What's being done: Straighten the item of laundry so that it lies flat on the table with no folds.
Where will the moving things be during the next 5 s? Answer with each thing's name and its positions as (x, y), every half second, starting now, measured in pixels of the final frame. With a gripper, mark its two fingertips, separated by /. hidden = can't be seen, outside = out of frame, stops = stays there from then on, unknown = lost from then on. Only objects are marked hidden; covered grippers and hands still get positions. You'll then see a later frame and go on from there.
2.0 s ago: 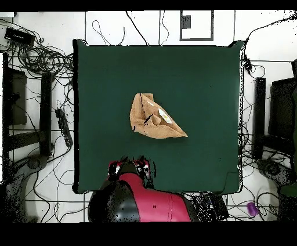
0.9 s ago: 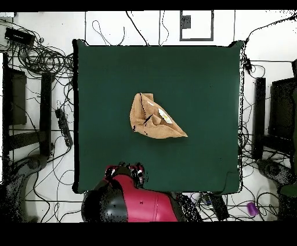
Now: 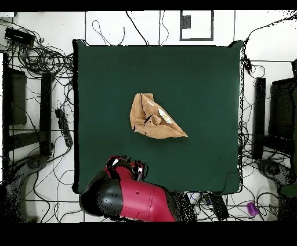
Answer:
gripper: (128, 156)/(139, 160) (129, 146)/(139, 151) (131, 142)/(139, 148) (138, 143)/(146, 149) (149, 140)/(157, 148) (156, 128)/(162, 135) (166, 122)/(173, 130) (182, 119)/(188, 127) (186, 117)/(191, 126) (184, 115)/(189, 123) (185, 115)/(190, 123)

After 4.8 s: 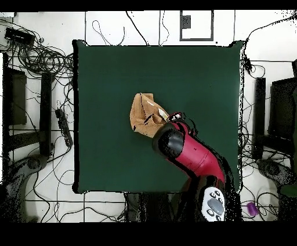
gripper: (184, 115)/(190, 123) (185, 117)/(190, 124) (181, 118)/(186, 126) (174, 116)/(179, 124) (178, 114)/(183, 122) (179, 111)/(184, 119) (176, 110)/(181, 118) (170, 108)/(174, 116) (164, 106)/(168, 114) (156, 107)/(160, 115) (150, 112)/(153, 120)

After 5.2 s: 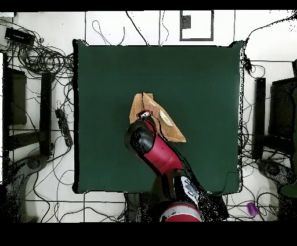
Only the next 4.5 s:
tan towel: (153, 123) (153, 125) (153, 127) stops
gripper: (149, 115)/(152, 124) (148, 117)/(151, 126) (126, 121)/(130, 129) (105, 128)/(109, 138) (126, 115)/(128, 125) (143, 114)/(145, 123) (144, 115)/(146, 125) (148, 112)/(150, 122) (153, 113)/(156, 122) (153, 122)/(157, 130)

